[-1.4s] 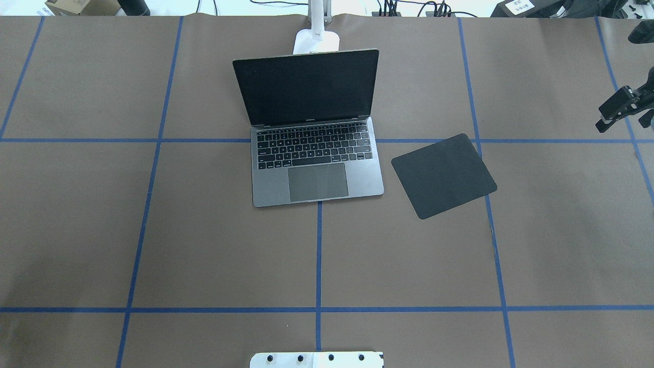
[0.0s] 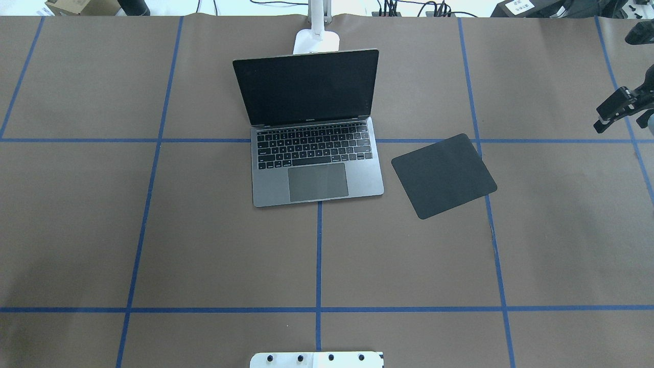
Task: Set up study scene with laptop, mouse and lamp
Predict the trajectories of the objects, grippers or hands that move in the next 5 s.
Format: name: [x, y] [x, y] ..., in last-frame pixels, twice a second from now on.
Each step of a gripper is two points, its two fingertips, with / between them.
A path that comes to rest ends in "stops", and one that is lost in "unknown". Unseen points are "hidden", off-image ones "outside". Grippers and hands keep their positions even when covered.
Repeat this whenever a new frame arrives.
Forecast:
white computer mouse: hidden hidden hidden [12, 342] [54, 330] [111, 299] [214, 252] [295, 217] [367, 187] [413, 171] [433, 167]
robot's left gripper: outside outside outside outside [41, 331]/[59, 342] [121, 288]/[140, 296] [215, 249]/[239, 254] [303, 210]/[330, 212] [372, 182]/[400, 182] [408, 174]/[435, 174] [420, 170]/[446, 170]

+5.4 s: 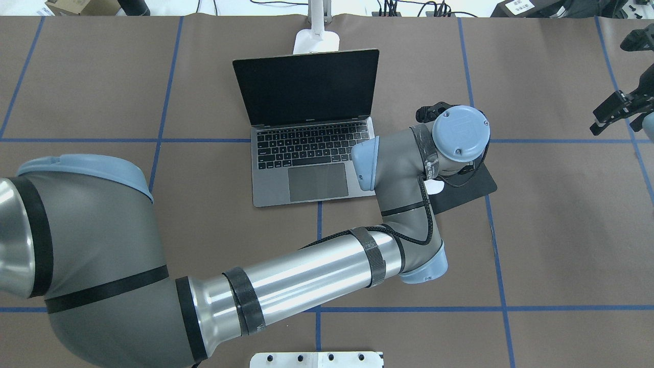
robot's left gripper: [416, 173]/[441, 172] [416, 178]/[441, 177] [413, 181]/[443, 179] [416, 172]/[448, 170] [380, 154]/[414, 151] [290, 133]/[322, 131] [158, 102]/[188, 105] [34, 88]/[66, 95] outside/[16, 90] outside outside
robot's right gripper: [595, 130]/[633, 127] [595, 131]/[633, 128] [595, 132]/[632, 128] [595, 132]/[632, 129] [595, 132]/[631, 128] [598, 129]/[635, 125] [610, 118]/[649, 113] [626, 118]/outside [629, 122]/outside [629, 121]/outside [637, 130]/outside

